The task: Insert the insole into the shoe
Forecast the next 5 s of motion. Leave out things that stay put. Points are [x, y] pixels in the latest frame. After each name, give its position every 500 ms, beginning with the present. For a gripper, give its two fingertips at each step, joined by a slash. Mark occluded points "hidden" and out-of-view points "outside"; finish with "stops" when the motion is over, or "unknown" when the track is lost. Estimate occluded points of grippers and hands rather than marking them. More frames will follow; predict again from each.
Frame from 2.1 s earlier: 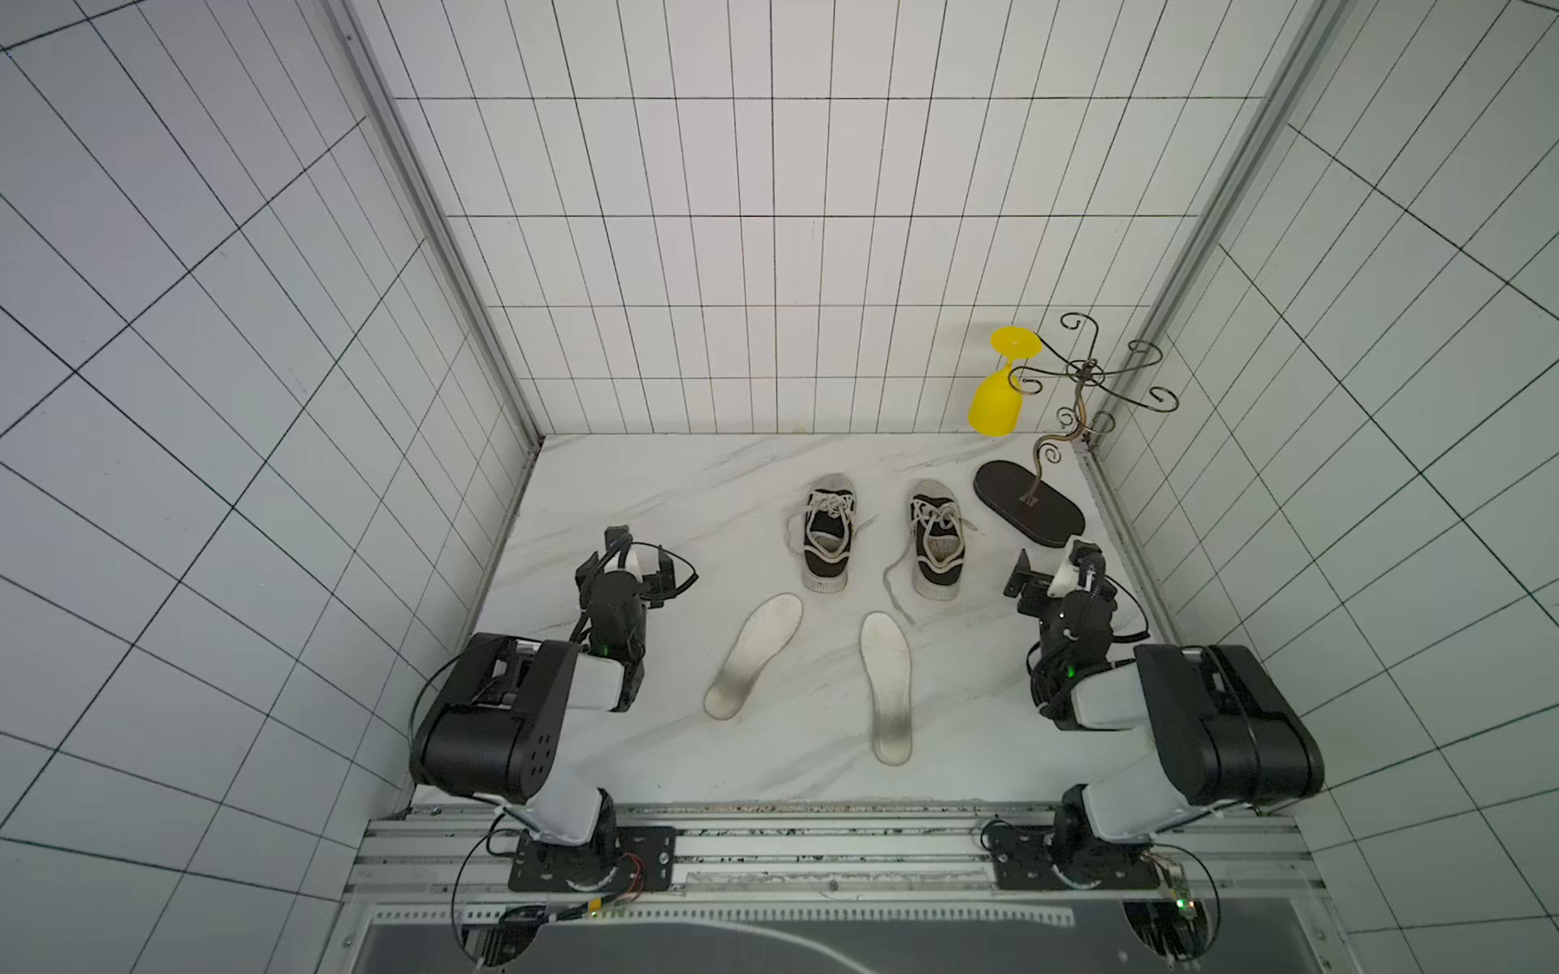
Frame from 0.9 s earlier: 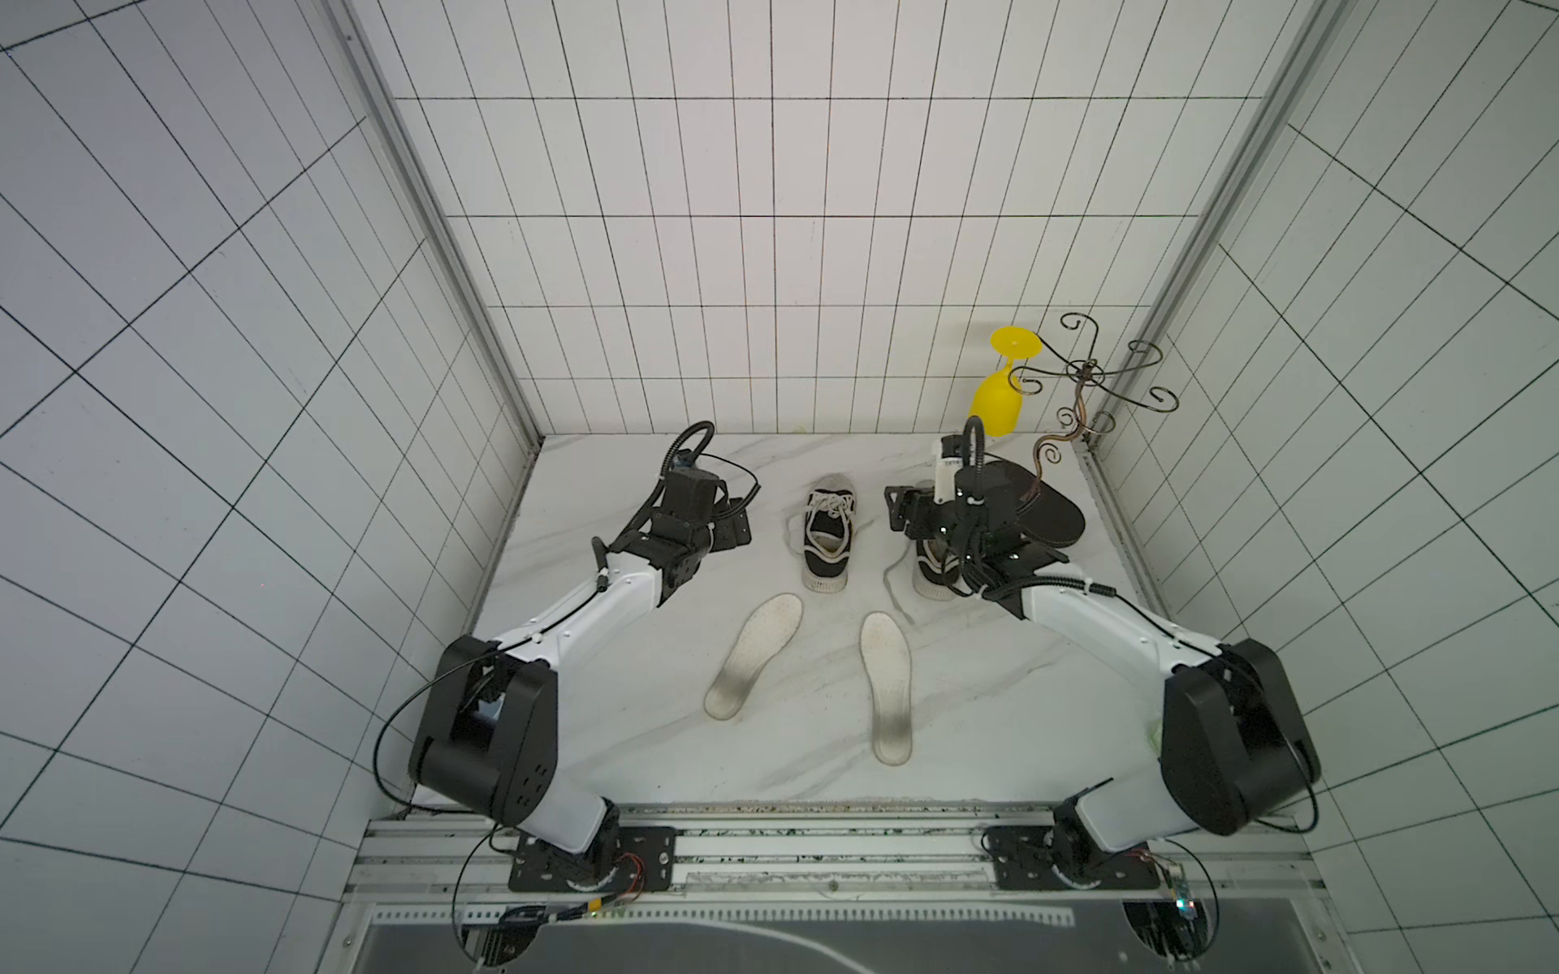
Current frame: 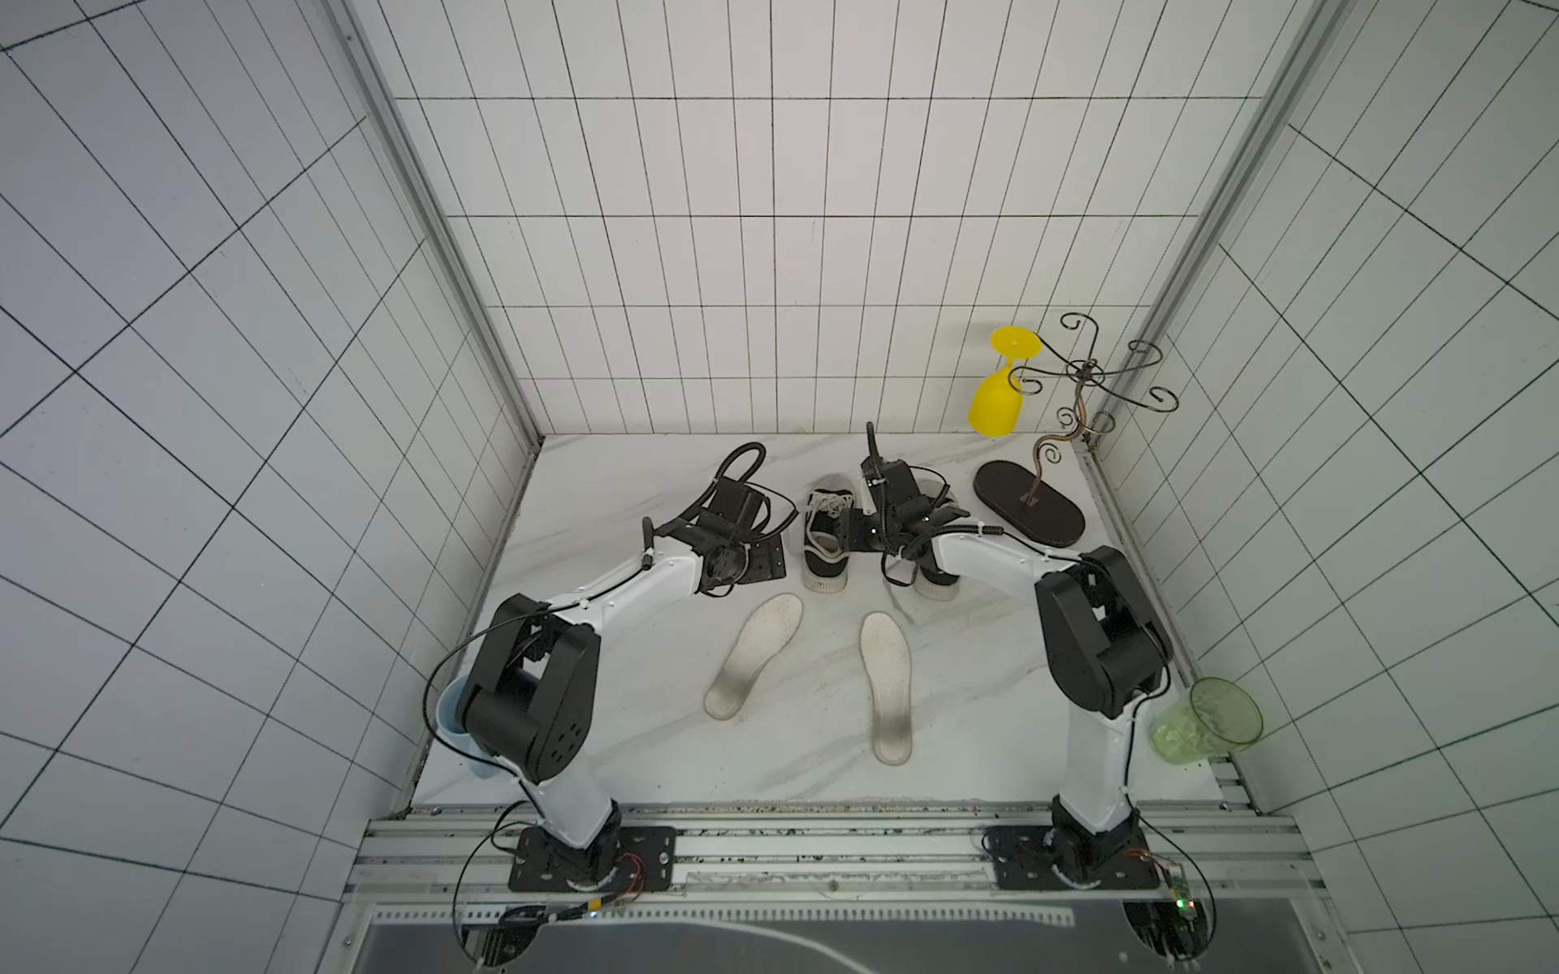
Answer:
black sneaker with white laces: [828, 531] [833, 525] [834, 556] [823, 602] [806, 640] [798, 654] [797, 653] [798, 641] stops
white insole: [753, 655] [753, 655] [753, 655] [740, 656] [718, 659] stops
robot's left gripper: [727, 570]/[776, 561] [714, 560]/[764, 550] [734, 628]/[773, 628] [708, 637]/[747, 634] [722, 621]/[772, 619] [746, 652]/[772, 651] [765, 650]/[765, 650] [762, 647]/[762, 647] [760, 640]/[777, 640] [797, 625]/[812, 631] [794, 632]/[819, 650]
robot's right gripper: [836, 527]/[862, 528] [850, 532]/[853, 533] [854, 560]/[856, 561] [857, 598]/[859, 599] [826, 642]/[828, 643] [808, 647]/[814, 648] [804, 644]/[826, 646] [827, 630]/[829, 631] stops

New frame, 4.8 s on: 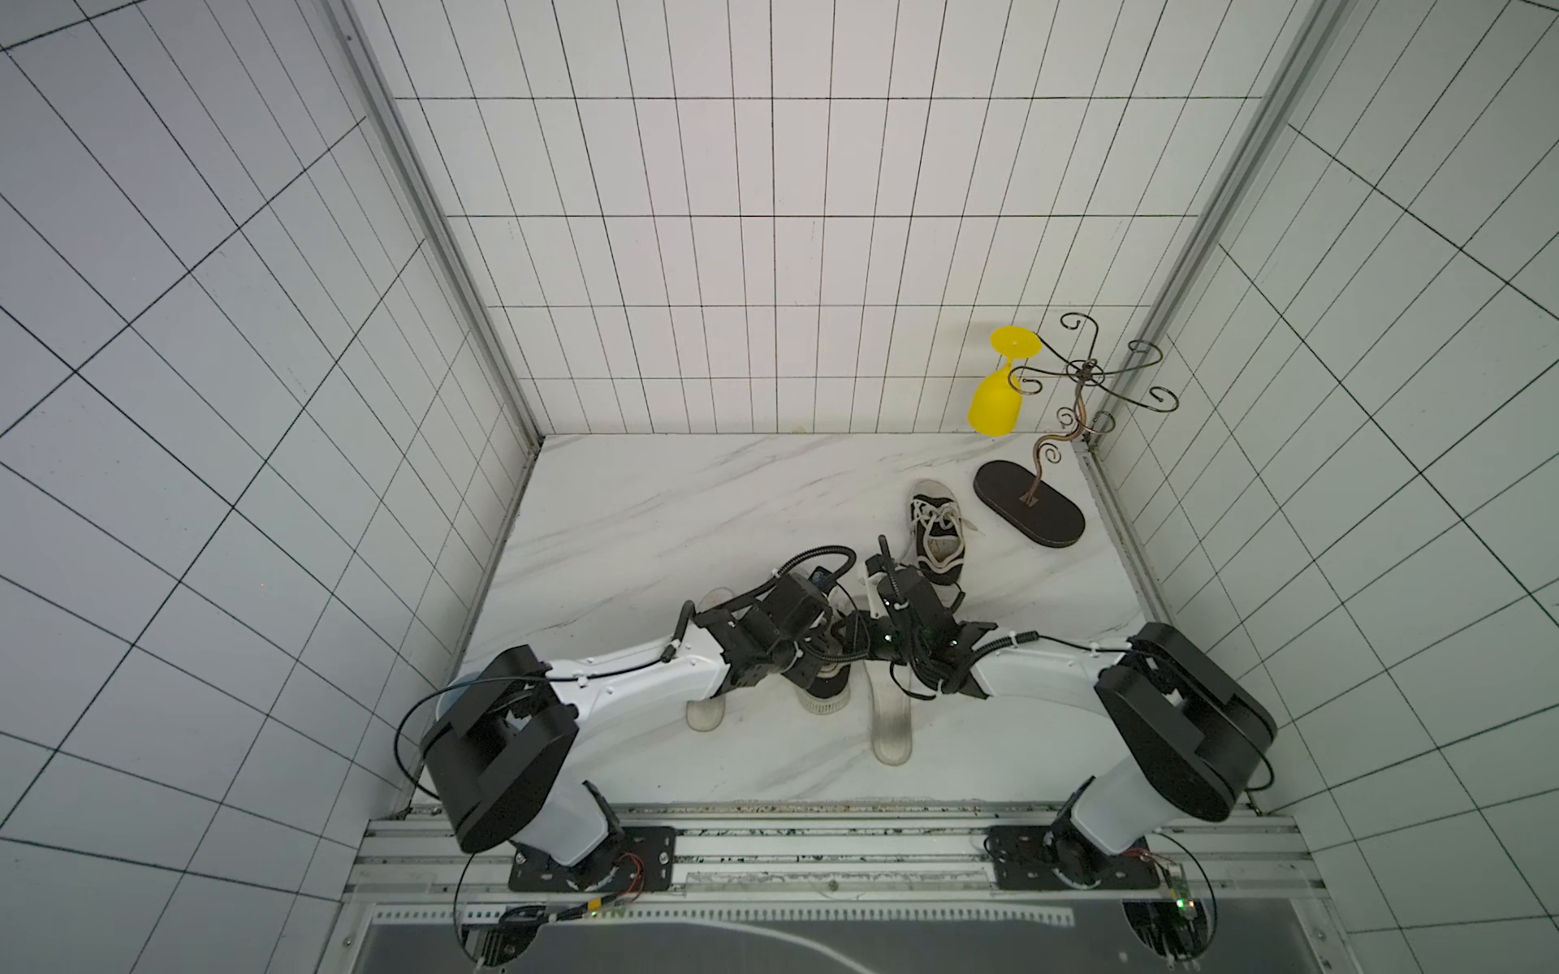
robot's left gripper: [801, 638]/[819, 650] [790, 627]/[816, 648] [806, 628]/[809, 630] [815, 618]/[815, 618] [818, 626]/[818, 626] [816, 623]/[816, 623] [805, 584]/[805, 584] [811, 585]/[811, 585] [807, 586]/[807, 586] [811, 616]/[811, 616] [802, 616]/[802, 616]
robot's right gripper: [834, 628]/[836, 628] [832, 624]/[835, 625] [833, 623]/[835, 624] [836, 625]/[838, 625] [847, 630]/[866, 628] [840, 640]/[886, 641] [830, 612]/[869, 619] [845, 607]/[881, 618] [857, 615]/[865, 617] [856, 608]/[868, 609] [817, 596]/[854, 592]

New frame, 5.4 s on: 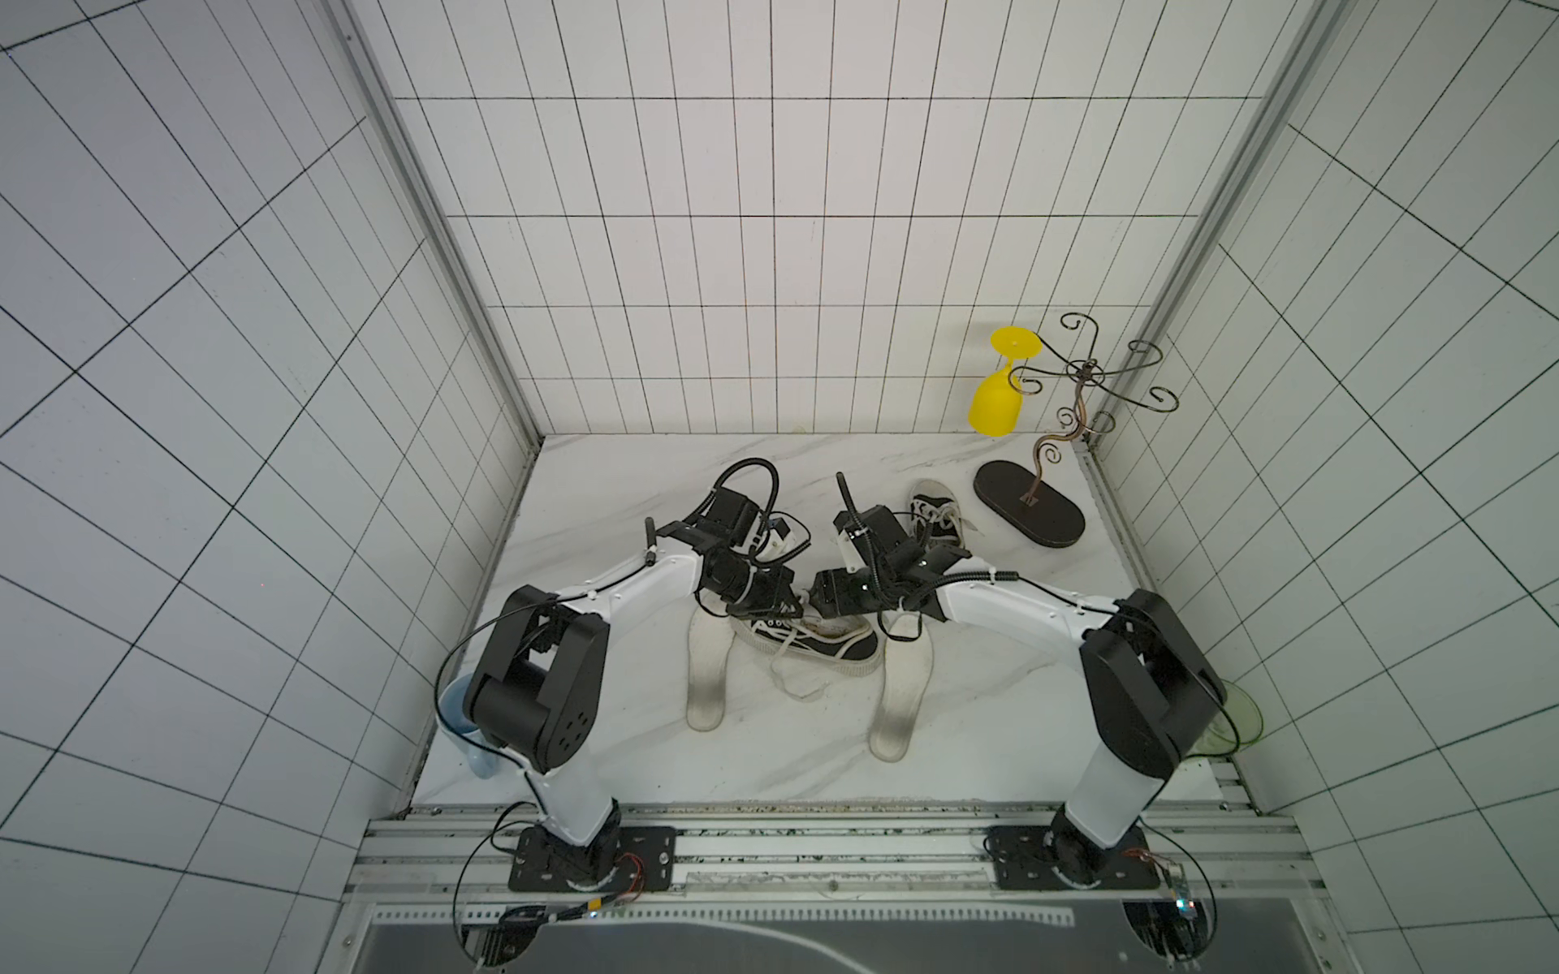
black sneaker with white laces: [811, 628] [811, 626] [813, 627] [814, 626] [817, 617] [816, 612] [811, 607] [806, 602] [799, 598] stops
robot's left gripper: [801, 614]/[801, 614] [801, 609]/[801, 609] [807, 614]/[807, 614] [806, 613]/[806, 613] [807, 600]/[807, 600] [806, 593]/[806, 593] [794, 581]/[794, 581] [770, 573]/[770, 573] [782, 555]/[782, 555] [771, 552]/[777, 552] [764, 545]/[782, 544]
robot's right gripper: [810, 599]/[846, 594] [816, 614]/[855, 606] [815, 598]/[853, 594] [811, 583]/[845, 586] [818, 590]/[856, 592] [853, 626]/[889, 624] [863, 616]/[874, 616] [859, 612]/[867, 612] [823, 624]/[848, 625] [821, 614]/[855, 615] [826, 598]/[861, 599]

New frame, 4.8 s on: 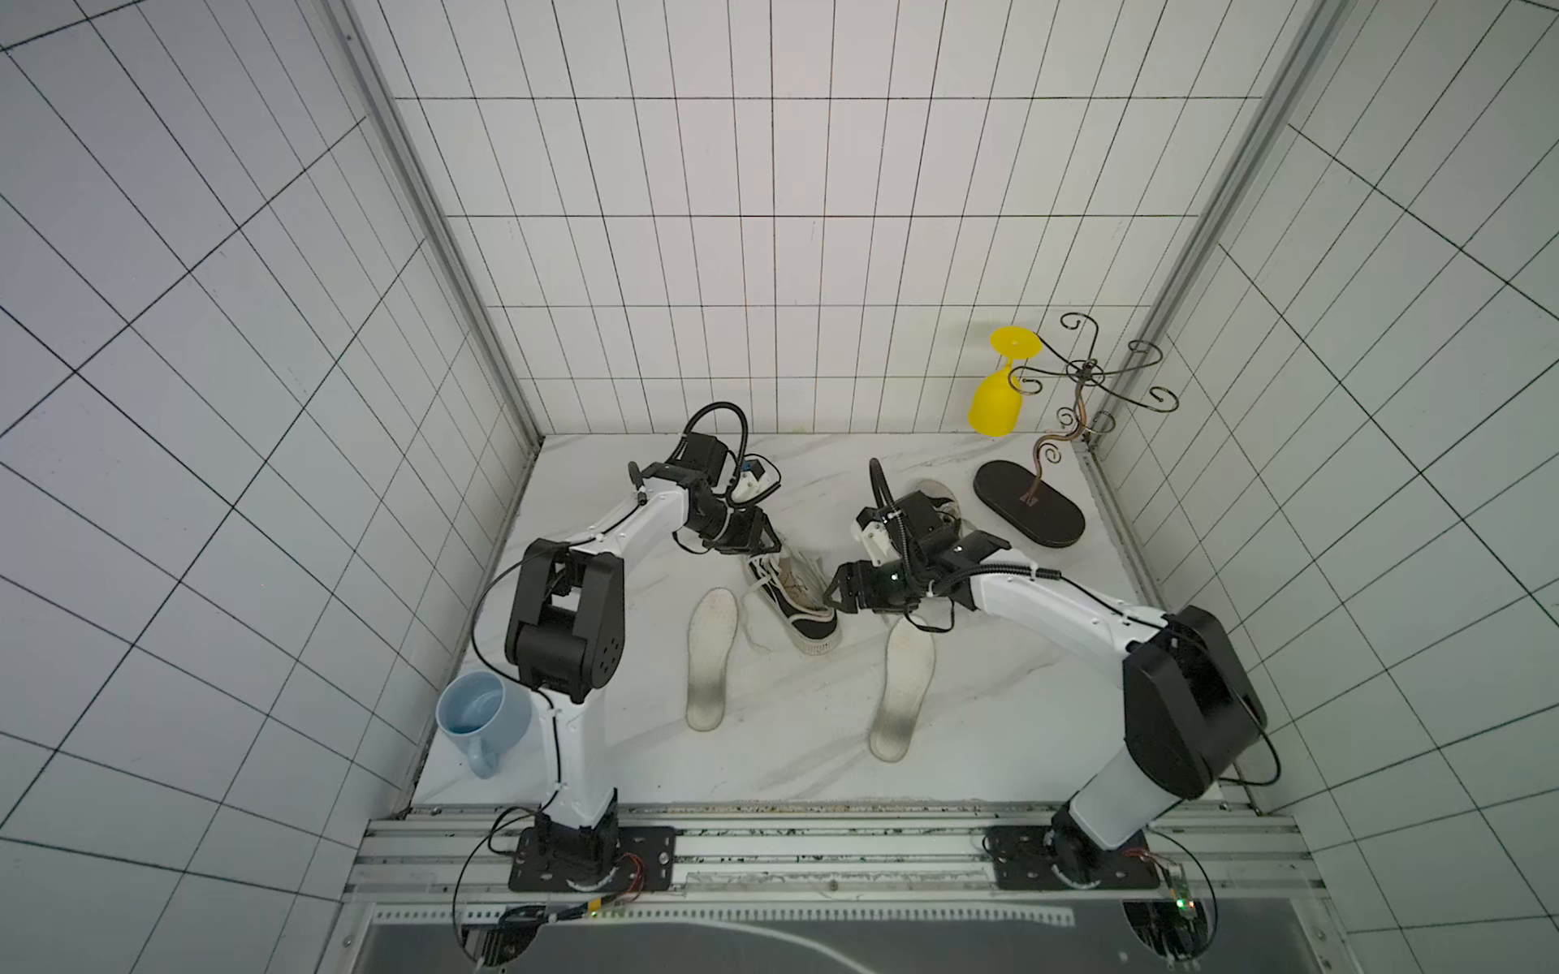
white insole: [709, 660] [709, 660] [709, 660] [707, 660] [716, 649] [726, 604] [754, 598] [788, 611] [822, 623] [834, 632] [835, 636]
robot's left gripper: [765, 548]/[779, 549] [747, 531]/[769, 530] [685, 620]/[712, 616] [690, 651]/[702, 649] [695, 639]/[695, 639] [692, 589]/[692, 589] [735, 572]/[735, 572] [749, 576]/[764, 570] [766, 542]/[792, 549] [788, 560]/[807, 574] [799, 576]/[807, 583]
robot's right gripper: [824, 601]/[859, 602] [833, 596]/[869, 597] [838, 592]/[873, 590] [839, 588]/[874, 586] [840, 592]/[874, 589] [786, 570]/[813, 571] [763, 564]/[780, 569] [777, 562]/[779, 562] [827, 612]/[829, 612] [824, 629]/[825, 628] [826, 631]/[828, 630]

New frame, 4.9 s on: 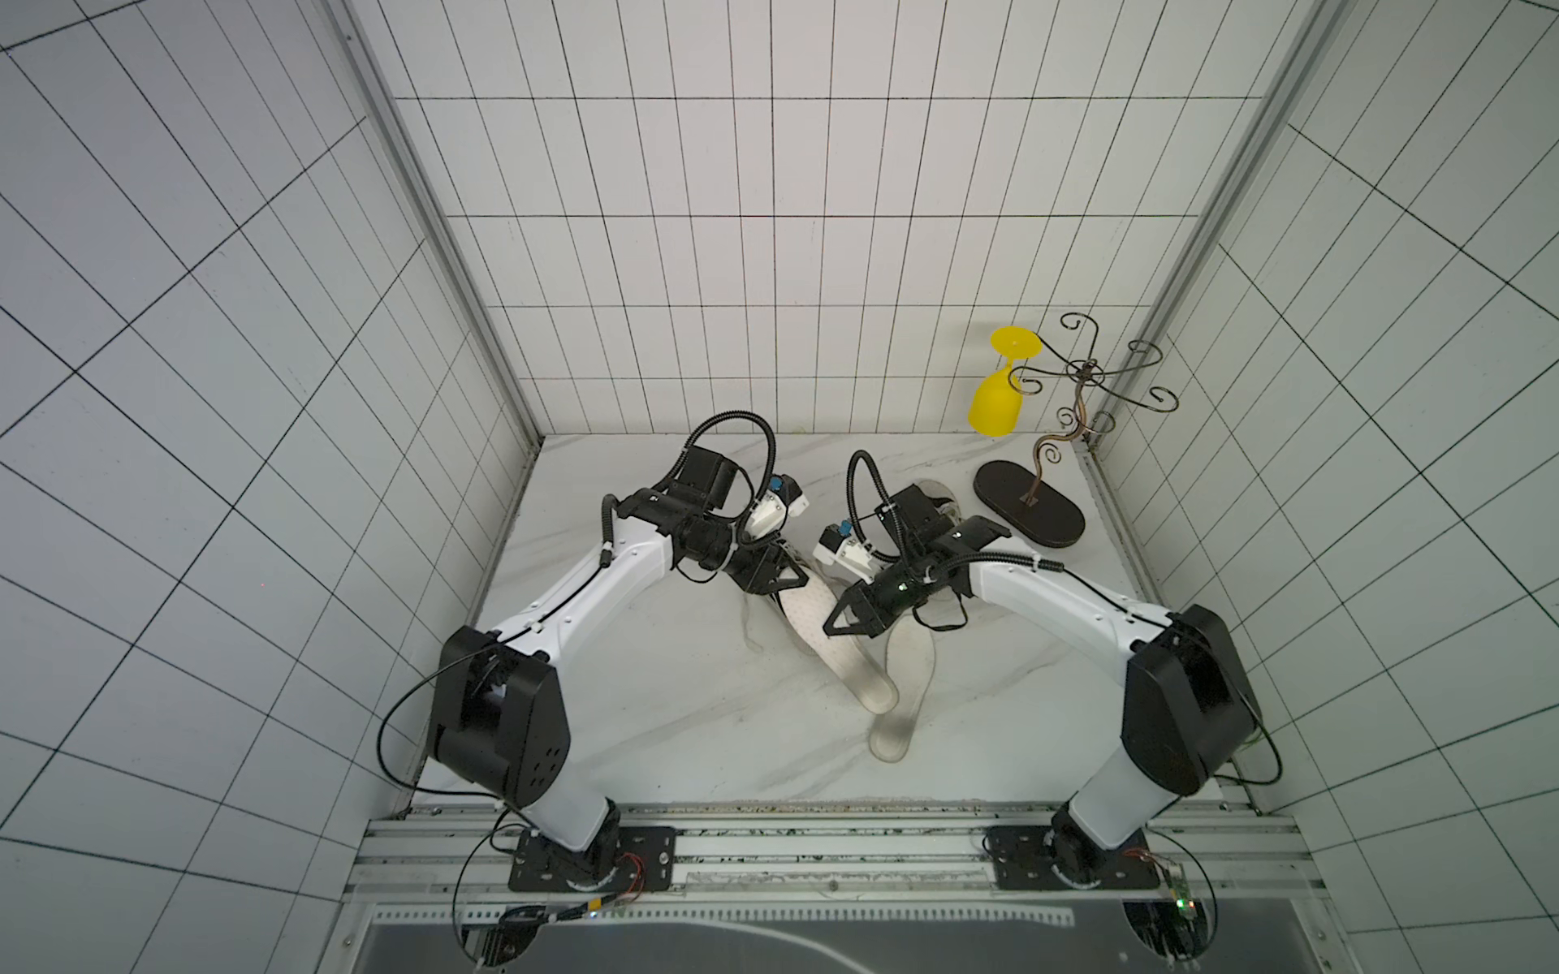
white insole: [833, 638] [840, 628] [842, 620] [843, 611] [849, 608] stops
robot's left gripper: [796, 573]/[806, 582] [803, 583]/[803, 583] [798, 575]/[798, 575] [798, 568]/[798, 568] [810, 578]/[810, 578] [812, 570]/[812, 570] [814, 551]/[814, 551] [818, 560]/[818, 560] [816, 557]/[816, 557] [808, 552]/[808, 552] [807, 547]/[807, 547]
robot's right gripper: [826, 630]/[827, 629] [826, 630]/[836, 621] [820, 632]/[854, 585] [824, 616]/[865, 565] [824, 616]/[861, 565] [818, 594]/[857, 544] [812, 594]/[854, 541] [812, 607]/[846, 556] [815, 608]/[839, 571] [817, 611]/[841, 572] [816, 622]/[845, 574]

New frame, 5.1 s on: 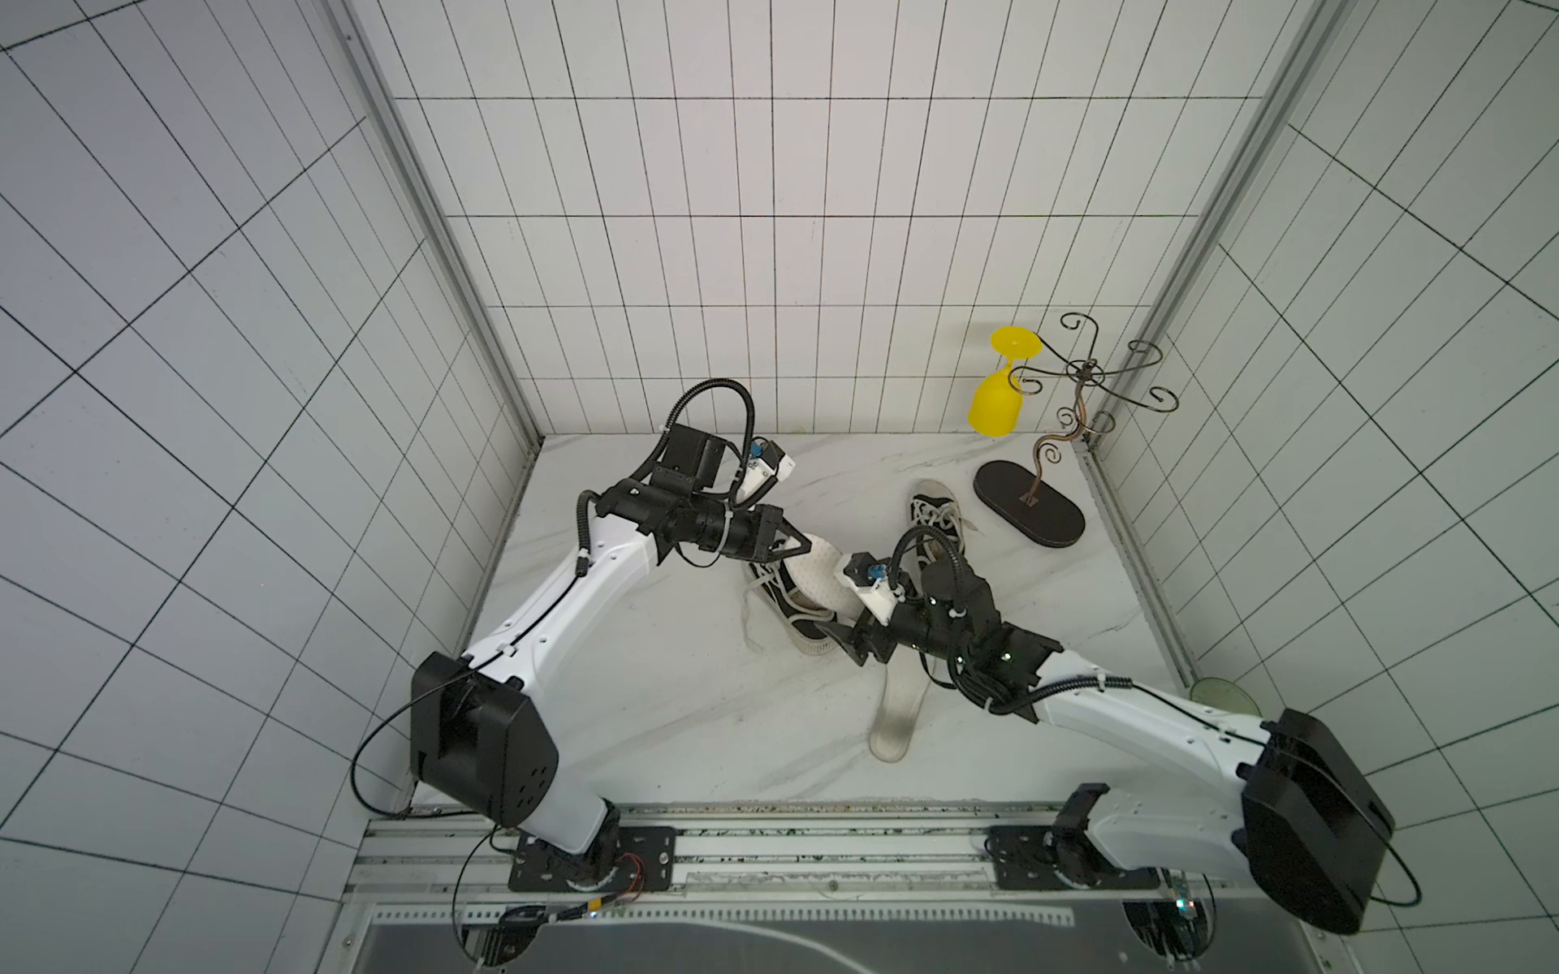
white insole: [855, 601] [851, 604] [850, 608] [848, 610] [844, 613] [843, 616] [866, 608] [896, 597] [926, 587] [927, 575] [928, 567]
robot's left gripper: [808, 546]/[808, 546] [807, 559]/[807, 559] [808, 560]/[808, 560] [805, 563]/[805, 563] [806, 567]/[806, 567] [803, 571]/[804, 571] [768, 536]/[788, 535] [785, 568]/[793, 573] [802, 582]/[812, 590] [808, 551]/[822, 550] [830, 583]/[836, 567]
robot's right gripper: [815, 623]/[845, 573] [814, 619]/[839, 576] [812, 623]/[839, 576] [810, 624]/[836, 577] [810, 623]/[830, 586] [815, 622]/[827, 598] [818, 602]/[829, 583] [859, 586]/[874, 577] [903, 577]/[920, 575] [904, 572]/[921, 571] [912, 545]/[930, 544]

